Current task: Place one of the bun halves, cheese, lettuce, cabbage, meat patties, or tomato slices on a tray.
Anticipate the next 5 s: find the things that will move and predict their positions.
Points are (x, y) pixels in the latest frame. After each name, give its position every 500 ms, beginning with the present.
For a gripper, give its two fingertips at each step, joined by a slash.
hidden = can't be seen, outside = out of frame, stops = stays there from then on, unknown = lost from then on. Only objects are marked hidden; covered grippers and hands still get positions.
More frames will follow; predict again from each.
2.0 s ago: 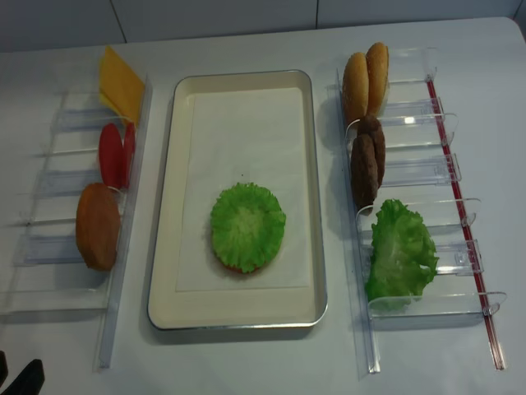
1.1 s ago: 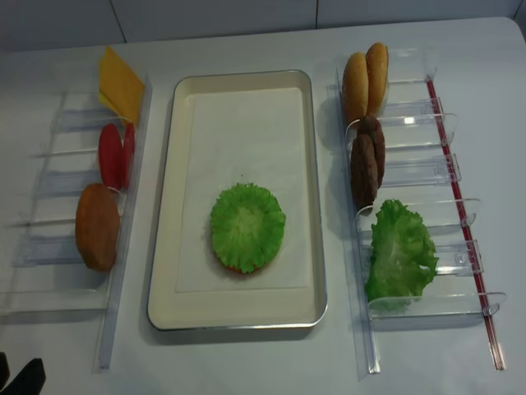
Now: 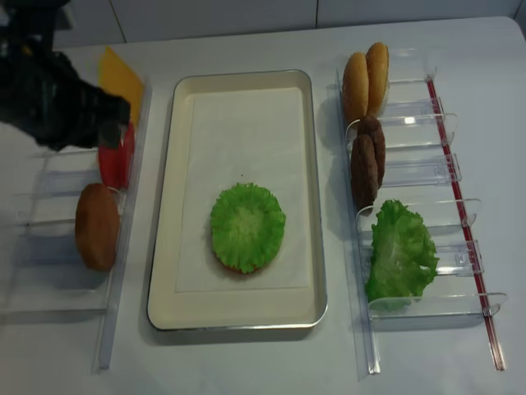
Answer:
red tomato slice: (128, 155) (128, 155) (122, 154) (140, 114) (210, 173) (239, 199) (246, 212) (244, 224) stops
black robot gripper: (121, 132)/(110, 146) (136, 154)/(110, 152) (122, 149)/(118, 153) (139, 114)/(135, 118) (205, 171)/(202, 177) (232, 198)/(229, 203) (240, 209)/(237, 214) (238, 223)/(234, 228) (233, 223)/(227, 230) (230, 210)/(219, 221) (227, 207)/(212, 219)

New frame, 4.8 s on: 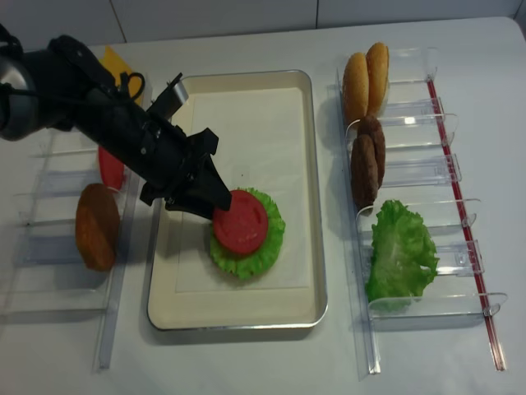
black robot gripper: (228, 203)/(215, 216) (226, 210)/(209, 221) (208, 198)/(189, 205) (135, 155)/(109, 158) (48, 135)/(36, 146) outside outside (33, 379)/(6, 368) (28, 362)/(3, 355) (17, 357)/(0, 353) (12, 355)/(0, 351)

